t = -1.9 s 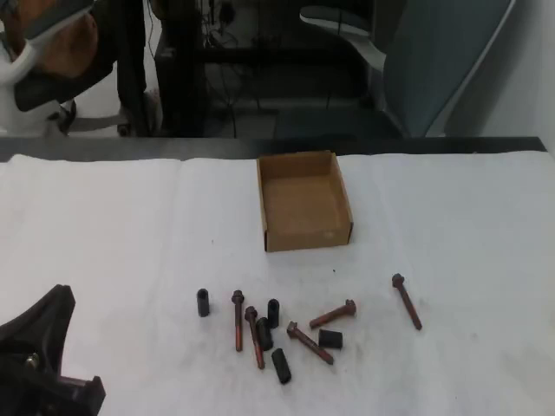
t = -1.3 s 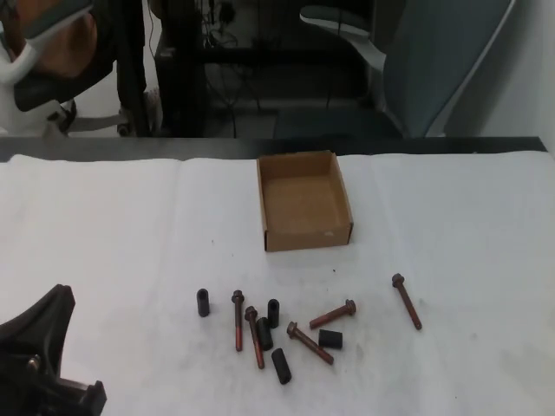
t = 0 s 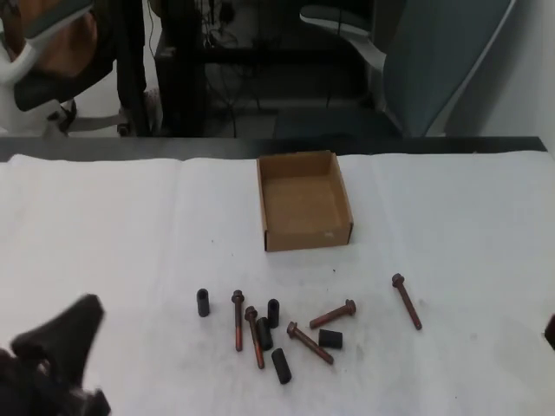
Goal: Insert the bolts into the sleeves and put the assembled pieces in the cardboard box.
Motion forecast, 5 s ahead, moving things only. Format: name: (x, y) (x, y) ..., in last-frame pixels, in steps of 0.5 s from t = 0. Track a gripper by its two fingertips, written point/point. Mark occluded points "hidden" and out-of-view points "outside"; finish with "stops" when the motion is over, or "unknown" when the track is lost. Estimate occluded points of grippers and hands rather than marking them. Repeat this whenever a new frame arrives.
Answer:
rusty bolt: (407, 301) (407, 301) (407, 301) (408, 300) (409, 300) (408, 301) (407, 303) (405, 305) (396, 264) (387, 224) (379, 179)
black sleeve: (203, 302) (203, 302) (203, 302) hidden hidden hidden hidden hidden hidden hidden (318, 278)
left gripper: (88, 296)/(99, 301) (127, 305)/(166, 318) (187, 309)/(215, 321) (189, 291)/(218, 299) (190, 274)/(219, 282) (182, 280)/(211, 295) (172, 292)/(202, 314) (163, 303)/(193, 333) (212, 290)/(234, 312) (260, 277)/(275, 291) (315, 269)/(325, 281)
right gripper: (546, 333)/(553, 319) (473, 345)/(498, 340) (422, 282)/(447, 259) (410, 295)/(431, 282) (403, 302)/(421, 296) (402, 304)/(419, 298) (399, 306)/(416, 300) (397, 309)/(414, 302) (389, 266)/(403, 258) (381, 223)/(393, 214) (372, 176)/(384, 164)

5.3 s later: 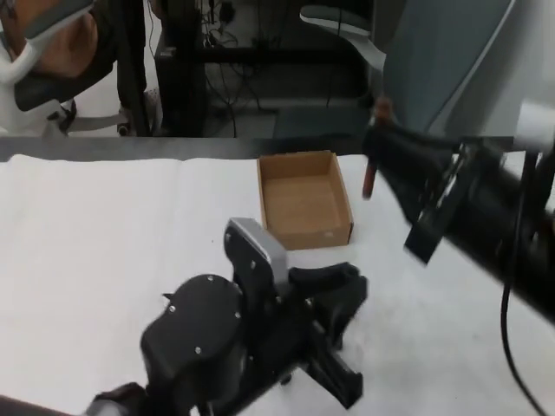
rusty bolt: (376, 147) (365, 192) (356, 221) (320, 210) (298, 167) (314, 192) (318, 199) stops
black sleeve: (356, 281) (362, 244) (356, 238) (320, 207) (298, 161) (308, 195) (310, 205) stops
black sleeve: (330, 339) hidden hidden (330, 339) (330, 339) (330, 339) (330, 339) (329, 338) hidden (382, 286) (402, 269)
left gripper: (352, 270)/(364, 284) (358, 232)/(376, 246) (351, 231)/(369, 244) (314, 197)/(328, 207) (292, 152)/(308, 160) (268, 130)/(293, 137) (184, 124)/(221, 124) (154, 131)/(193, 120) (178, 198)/(211, 181) (201, 270)/(236, 265) (214, 296)/(241, 295)
right gripper: (366, 146)/(379, 129) (354, 184)/(368, 166) (347, 217)/(359, 198) (352, 245)/(385, 217) (358, 326)/(377, 290) (337, 371)/(347, 327) (334, 362)/(336, 323) (329, 349)/(331, 326) (333, 336)/(336, 318) (368, 305)/(373, 284) (395, 281)/(402, 260)

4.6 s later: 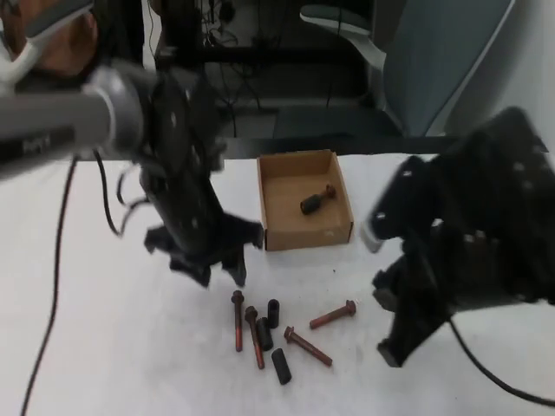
rusty bolt: (238, 320) (238, 320) (243, 305) (277, 246) (315, 240) (352, 233) (372, 240) (387, 250) (378, 216) (338, 171) (317, 179)
black sleeve: (382, 286) (407, 264) (416, 256) (376, 293) (368, 296) (360, 298) (371, 282) (386, 261) (377, 210) (336, 164) (310, 179)
left gripper: (206, 283)/(241, 283) (217, 299)/(241, 298) (233, 294)/(248, 294) (272, 220)/(286, 228) (314, 201)/(326, 217) (356, 182)/(366, 205) (351, 196)/(375, 226) (336, 218)/(376, 254) (297, 253)/(333, 280) (264, 298)/(271, 333) (270, 300)/(268, 349)
right gripper: (376, 297)/(382, 276) (400, 277)/(407, 256) (409, 271)/(418, 249) (369, 310)/(380, 286) (359, 314)/(371, 288) (348, 318)/(362, 290) (358, 297)/(373, 272) (374, 270)/(388, 248) (366, 213)/(380, 198) (328, 167)/(342, 159) (301, 154)/(318, 158)

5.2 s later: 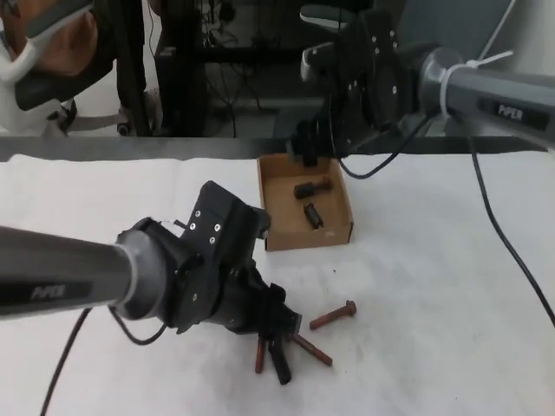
rusty bolt: (262, 340) (262, 340) (246, 345) (224, 352) stops
black sleeve: hidden (275, 312) (268, 321) (259, 334) (259, 334) hidden hidden hidden hidden hidden hidden
black sleeve: (275, 336) (278, 336) (278, 342) (277, 350) (279, 349) (283, 346) (287, 343) (290, 340) stops
black sleeve: (281, 366) (281, 366) (283, 371) (285, 379) stops
left gripper: (274, 291)/(275, 341) (265, 290)/(279, 310) (250, 308)/(271, 320) (228, 318)/(263, 331) (215, 316)/(263, 330) (218, 330)/(269, 335) (221, 345)/(275, 340) (243, 341)/(270, 339) (236, 339)/(269, 339) (220, 329)/(259, 331) (203, 317)/(247, 322)
right gripper: (293, 149)/(312, 158) (298, 108)/(313, 126) (297, 108)/(312, 126) (297, 108)/(311, 126) (295, 108)/(310, 126) (292, 108)/(309, 127) (289, 108)/(307, 127) (291, 114)/(311, 130) (298, 127)/(321, 137) (326, 126)/(355, 122) (359, 121)/(395, 101)

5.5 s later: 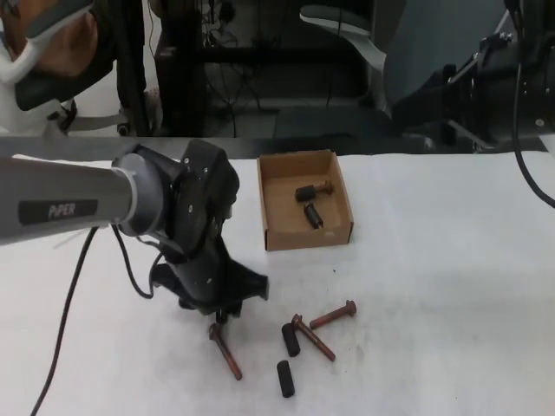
black sleeve: (222, 313) (224, 313) (218, 314) (206, 295) (191, 253) (185, 258) (174, 245) (195, 243) (287, 243) (345, 238) (340, 225)
rusty bolt: (334, 315) (334, 315) (334, 315) (334, 315) (333, 313) (329, 307) (328, 299) (328, 259) (339, 208) (343, 183) (341, 178)
left gripper: (186, 305)/(234, 313) (194, 307)/(233, 313) (202, 312)/(226, 322) (193, 293)/(215, 302) (183, 257)/(201, 256) (175, 261)/(194, 261) (166, 248)/(181, 249) (188, 245)/(201, 248) (282, 237)/(295, 250) (340, 227)/(355, 245) (334, 215)/(350, 228)
right gripper: (393, 115)/(435, 80) (388, 167)/(414, 131) (380, 274)/(364, 238) (373, 330)/(336, 292) (367, 347)/(335, 306) (354, 322)/(326, 286) (347, 314)/(327, 285) (336, 254)/(325, 238) (335, 202)/(338, 184) (330, 175)/(342, 153) (330, 168)/(343, 147)

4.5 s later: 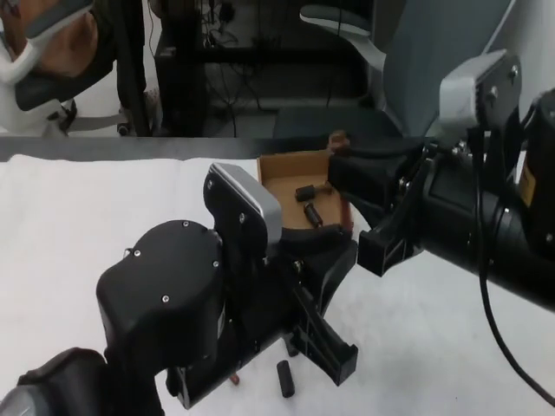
black sleeve: (345, 238) (340, 225) (319, 193) (277, 167) (305, 165) (283, 139) (284, 139) (289, 153) (298, 201) stops
black sleeve: (285, 379) (285, 379) (285, 379) (285, 379) (285, 379) hidden (285, 379) hidden (354, 263) (377, 265) (403, 293)
rusty bolt: (343, 183) (341, 178) (323, 208) (277, 173) (306, 173) (284, 140) (284, 141) (292, 153) (313, 195) (314, 199) (315, 200)
left gripper: (340, 227)/(355, 245) (334, 215)/(350, 228) (310, 182)/(328, 197) (270, 159)/(281, 171) (298, 159)/(311, 168) (276, 132)/(290, 140) (276, 132)/(290, 140) (277, 133)/(293, 142) (257, 150)/(286, 159) (208, 247)/(262, 242) (182, 358)/(246, 323)
right gripper: (330, 175)/(342, 153) (330, 168)/(343, 147) (336, 208)/(375, 181) (330, 355)/(364, 322) (272, 364)/(293, 322) (279, 403)/(304, 406) (284, 376)/(299, 375) (306, 315)/(319, 304) (343, 276)/(360, 256) (366, 278)/(383, 257) (393, 304)/(410, 282)

